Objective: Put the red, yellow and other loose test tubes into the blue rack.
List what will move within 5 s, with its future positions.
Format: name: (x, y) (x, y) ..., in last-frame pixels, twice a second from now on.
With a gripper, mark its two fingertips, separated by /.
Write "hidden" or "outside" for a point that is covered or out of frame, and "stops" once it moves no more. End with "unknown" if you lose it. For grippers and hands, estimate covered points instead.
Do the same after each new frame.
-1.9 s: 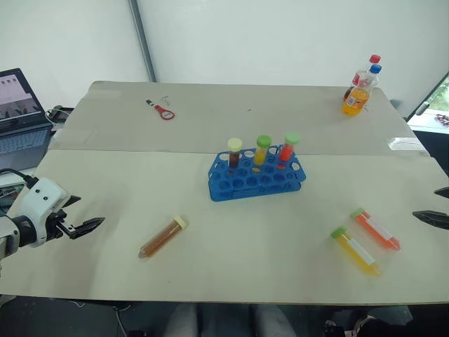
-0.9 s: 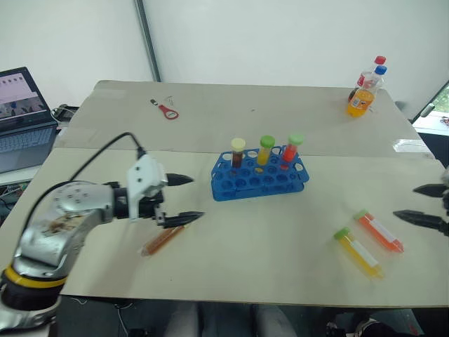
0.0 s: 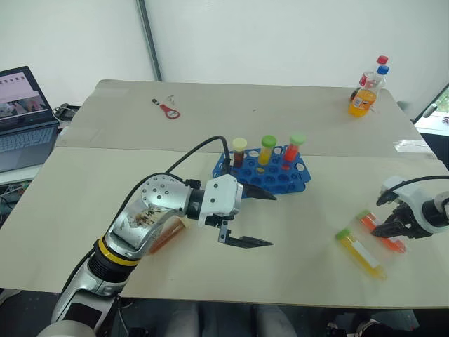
red test tube with green cap: (380, 231) (371, 206) (318, 161) (302, 157) (298, 161) (301, 169) (302, 171) (302, 171) (302, 171) hidden hidden
yellow test tube with green cap: (359, 253) (359, 253) (359, 253) (359, 253) hidden (359, 253) (359, 253) (359, 253) (324, 218) (281, 171) (269, 161)
left gripper: (274, 244)/(277, 199) (255, 229)/(254, 189) (241, 209)/(233, 174) (241, 206)/(232, 171) (243, 205)/(233, 170) (241, 210)/(232, 176) (243, 230)/(240, 193) (246, 253)/(249, 213) (242, 232)/(240, 196) (237, 203)/(228, 170) (233, 200)/(221, 166)
right gripper: (371, 233)/(382, 223) (360, 207)/(374, 196) (308, 161)/(324, 154) (293, 154)/(309, 150) (290, 157)/(307, 155) (303, 177)/(329, 167) (322, 216)/(347, 203) (343, 258)/(363, 244) (311, 217)/(327, 208) (272, 167)/(289, 162) (260, 154)/(277, 152)

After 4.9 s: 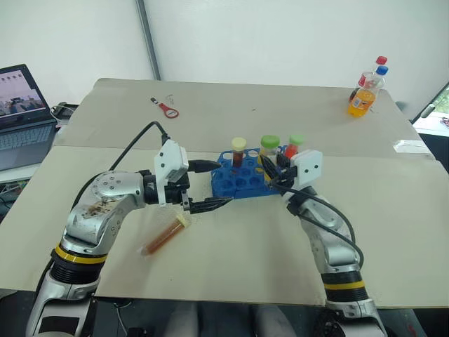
yellow test tube with green cap: (269, 161) (267, 160) (269, 169) (269, 172) (275, 173) stops
brown test tube with cream cap: (165, 236) (165, 236) (165, 236) (165, 236) (165, 236) (168, 230) (202, 175) (248, 158) (258, 161) (257, 164) (255, 167)
left gripper: (234, 199)/(222, 165) (230, 204)/(220, 171) (212, 207)/(201, 176) (188, 232)/(176, 204) (178, 238)/(167, 213) (177, 234)/(171, 220) (210, 179)/(202, 166) (256, 160)/(246, 148) (267, 161)/(256, 150) (266, 164)/(254, 154) (264, 167)/(250, 161)
right gripper: (260, 154)/(277, 152) (259, 153)/(276, 152) (263, 176)/(287, 166) (254, 222)/(269, 196) (251, 247)/(260, 217) (252, 251)/(262, 219) (266, 240)/(278, 208) (279, 236)/(293, 204) (288, 225)/(308, 197) (292, 216)/(314, 192) (293, 211)/(314, 187)

